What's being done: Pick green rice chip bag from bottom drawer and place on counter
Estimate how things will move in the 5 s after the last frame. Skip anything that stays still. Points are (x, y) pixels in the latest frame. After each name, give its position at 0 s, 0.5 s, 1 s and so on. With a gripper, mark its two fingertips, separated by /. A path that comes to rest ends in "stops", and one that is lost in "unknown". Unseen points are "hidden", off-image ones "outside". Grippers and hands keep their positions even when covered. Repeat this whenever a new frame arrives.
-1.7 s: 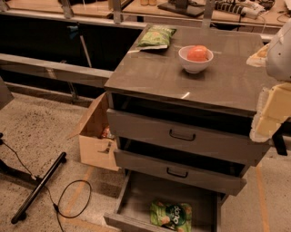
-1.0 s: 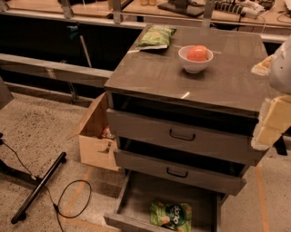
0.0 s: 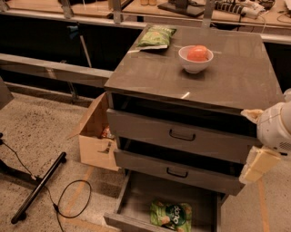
robot gripper: (241, 113)/(243, 181) (241, 115)/(242, 183) (241, 126)/(242, 192) (238, 142)/(240, 207) (231, 160)/(233, 221) (224, 171)/(226, 228) (219, 177)/(220, 230) (210, 185)/(210, 230) (198, 189)/(199, 230) (190, 192)/(191, 230) (189, 191)/(187, 230)

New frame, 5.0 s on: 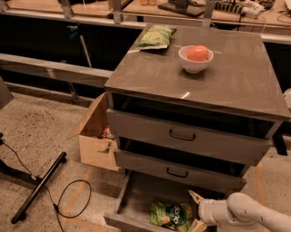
robot gripper: (189, 191)/(187, 230) (190, 190)/(186, 230) (190, 190)/(185, 230) (187, 192)/(181, 230) (183, 192)/(176, 230) (179, 192)/(173, 228) (176, 195)/(171, 228) (172, 200)/(168, 225) (170, 203)/(167, 222) (171, 203)/(169, 218) (175, 202)/(173, 216)

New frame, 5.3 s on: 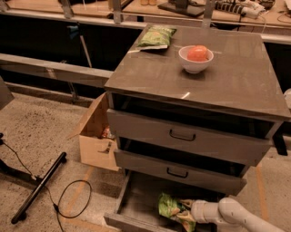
green rice chip bag: (176, 211) (180, 208) (183, 205) (189, 202) (194, 195) (195, 193) (198, 187) (202, 178) (207, 161) (213, 141) (216, 134)
robot gripper: (178, 202)/(176, 216) (184, 198)/(183, 214) (187, 195)/(187, 211) (194, 193)/(194, 209) (201, 186)/(201, 203) (202, 184)/(202, 202) (205, 179)/(205, 197) (211, 170)/(210, 188) (217, 153)/(216, 172) (225, 132)/(223, 153) (228, 125)/(226, 146)

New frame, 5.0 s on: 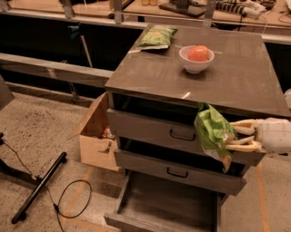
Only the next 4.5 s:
green rice chip bag: (216, 134) (214, 132) (223, 117) (233, 100) (236, 87) (236, 75) (233, 61) (233, 63) (231, 68) (229, 77)
robot gripper: (228, 125)/(226, 146) (227, 123)/(225, 145) (237, 108)/(233, 130) (249, 86)/(242, 107) (251, 70)/(244, 89) (249, 58)/(243, 74) (245, 49)/(243, 60) (242, 51)/(241, 62) (237, 55)/(237, 66) (244, 41)/(239, 84)

